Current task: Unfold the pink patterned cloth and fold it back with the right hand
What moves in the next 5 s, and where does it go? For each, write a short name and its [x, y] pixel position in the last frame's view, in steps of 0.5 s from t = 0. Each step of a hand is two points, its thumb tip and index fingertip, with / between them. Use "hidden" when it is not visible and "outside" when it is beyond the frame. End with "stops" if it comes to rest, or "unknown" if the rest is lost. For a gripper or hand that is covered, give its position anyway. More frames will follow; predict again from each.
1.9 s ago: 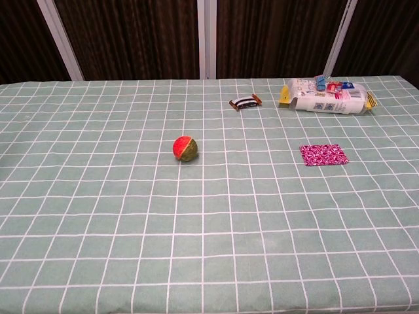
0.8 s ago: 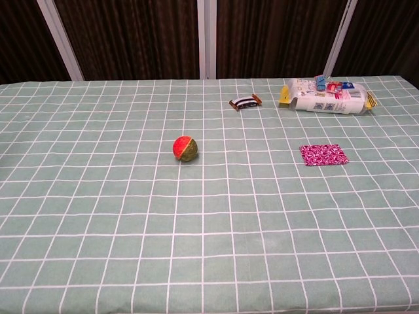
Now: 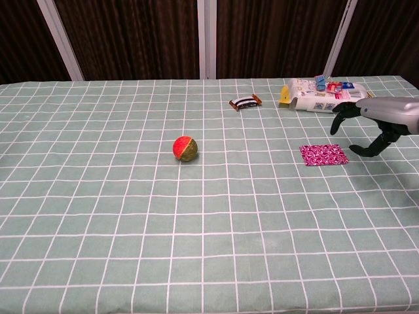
pink patterned card: [323, 155] [323, 155] [321, 155] [314, 156] [313, 156] [303, 158] [274, 164] [255, 170] [252, 170] stops
pink patterned card: hidden hidden hidden [319, 156] [318, 156] [312, 156] [292, 157] [288, 156] [288, 156] [285, 156] [281, 156]
right robot hand: [350, 147]/[332, 133] [342, 149]/[334, 144] [329, 159]/[320, 154] [315, 165]/[306, 159] [345, 157]/[337, 151] [332, 162]/[323, 156] [300, 165]/[292, 159] [289, 169]/[281, 162] [319, 159]/[310, 152] [318, 163]/[309, 157] [322, 162]/[314, 143]

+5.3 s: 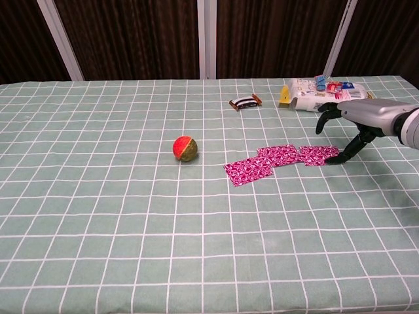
pink patterned card: [321, 156] [321, 156] [321, 156] [323, 155] [311, 152] [272, 157] [251, 167] [248, 170] stops
right robot hand: [325, 161]/[318, 133] [331, 169]/[319, 139] [331, 167]/[319, 144] [333, 167]/[321, 144] [323, 162]/[308, 141] [285, 165]/[267, 144] [264, 173]/[246, 154] [261, 176]/[243, 157] [261, 178]/[243, 156] [278, 163]/[260, 140] [285, 165]/[267, 141]

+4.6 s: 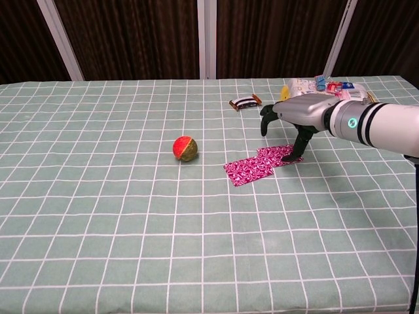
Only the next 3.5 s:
pink patterned card: [280, 156] [280, 156] [282, 156] [293, 151] [283, 152] [263, 159] [250, 166] [248, 170]
right robot hand: [282, 160]/[264, 135] [286, 166]/[268, 143] [288, 168]/[271, 146] [300, 161]/[283, 142] [291, 161]/[273, 141] [272, 170]/[252, 149] [260, 177]/[240, 156] [259, 180]/[239, 159]

